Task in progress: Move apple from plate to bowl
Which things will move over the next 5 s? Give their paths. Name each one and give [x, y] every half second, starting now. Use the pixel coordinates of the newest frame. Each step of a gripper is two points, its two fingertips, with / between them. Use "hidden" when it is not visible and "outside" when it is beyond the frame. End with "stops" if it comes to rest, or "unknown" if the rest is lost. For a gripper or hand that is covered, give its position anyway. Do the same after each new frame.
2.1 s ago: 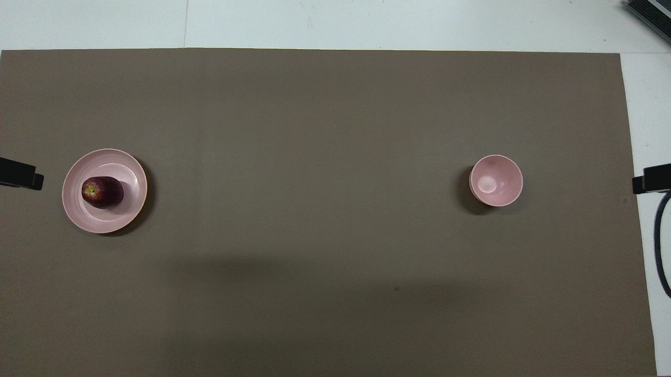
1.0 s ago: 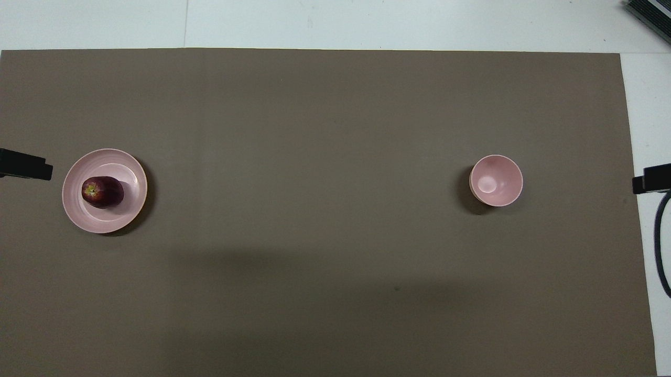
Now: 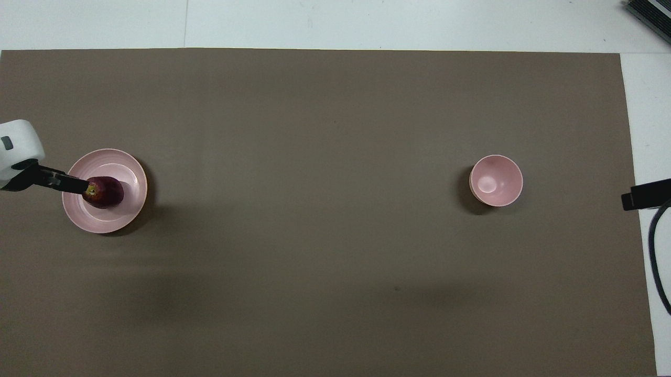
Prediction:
dark red apple: [102, 192] [102, 192] [102, 192] [101, 190] [104, 184] [186, 176] [266, 185] [329, 203] [345, 197] [356, 191] [358, 190]
robot's left gripper: [82, 184]/[41, 171] [104, 191]/[65, 181] [113, 188]/[74, 182] [110, 187]/[83, 183] [112, 176]/[82, 172] [197, 165]/[166, 167] [274, 168]/[243, 175] [339, 187]/[307, 196] [360, 171]/[328, 183] [366, 172]/[334, 185] [367, 172]/[334, 185]
robot's right gripper: outside/[629, 202] [616, 194]/[562, 198] [556, 181]/[507, 184] [506, 186]/[461, 183] [467, 200]/[424, 187] [426, 205]/[399, 164] [382, 214]/[360, 167] [370, 210]/[354, 160] stops

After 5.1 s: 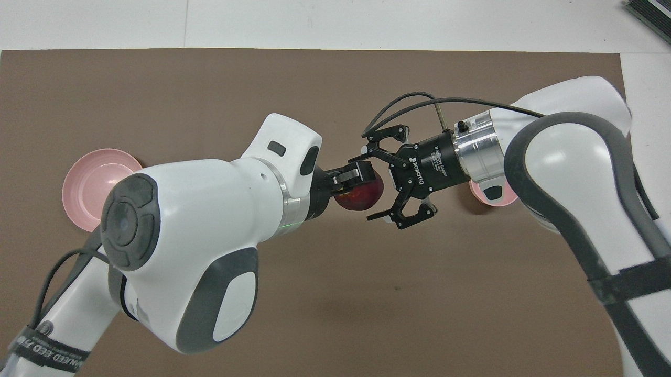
dark red apple: [358, 190] [358, 190] [359, 191] [369, 192] [402, 194] [454, 191] [485, 172] [496, 163] [499, 171] [502, 179] [502, 180]
robot's left gripper: [367, 173]/[334, 185] [367, 173]/[335, 185] [368, 175]/[336, 187] [369, 169]/[326, 185] [350, 170]/[305, 185] [259, 154]/[215, 162] [208, 147]/[161, 148] [107, 154]/[51, 149] [45, 190]/outside [37, 196]/outside [29, 198]/outside
robot's right gripper: [369, 215]/[351, 165] [364, 218]/[346, 168] [359, 212]/[345, 171] [362, 213]/[347, 173] [402, 210]/[382, 174] [468, 206]/[438, 190] [498, 170]/[466, 172] [513, 165]/[482, 172] [513, 174]/[484, 182] [515, 181]/[486, 191] [516, 183]/[488, 192]

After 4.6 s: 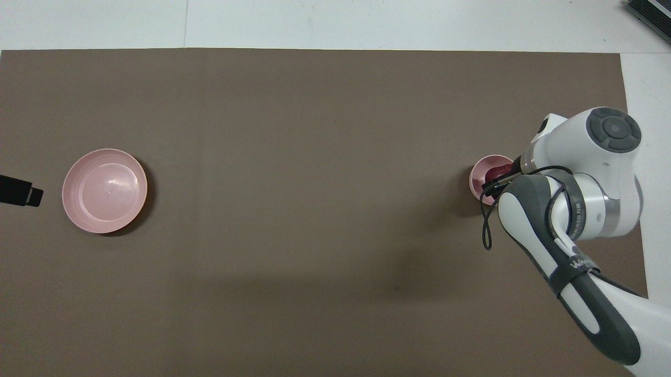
robot's right gripper: [517, 182]/[488, 191] [516, 183]/[488, 192] [513, 185]/[485, 194] [512, 183]/[484, 193] [511, 181]/[483, 190] [510, 182]/[478, 191] [518, 169]/[482, 178] [550, 166]/[504, 167] [632, 183]/[572, 177] outside/[620, 188] outside/[615, 196]

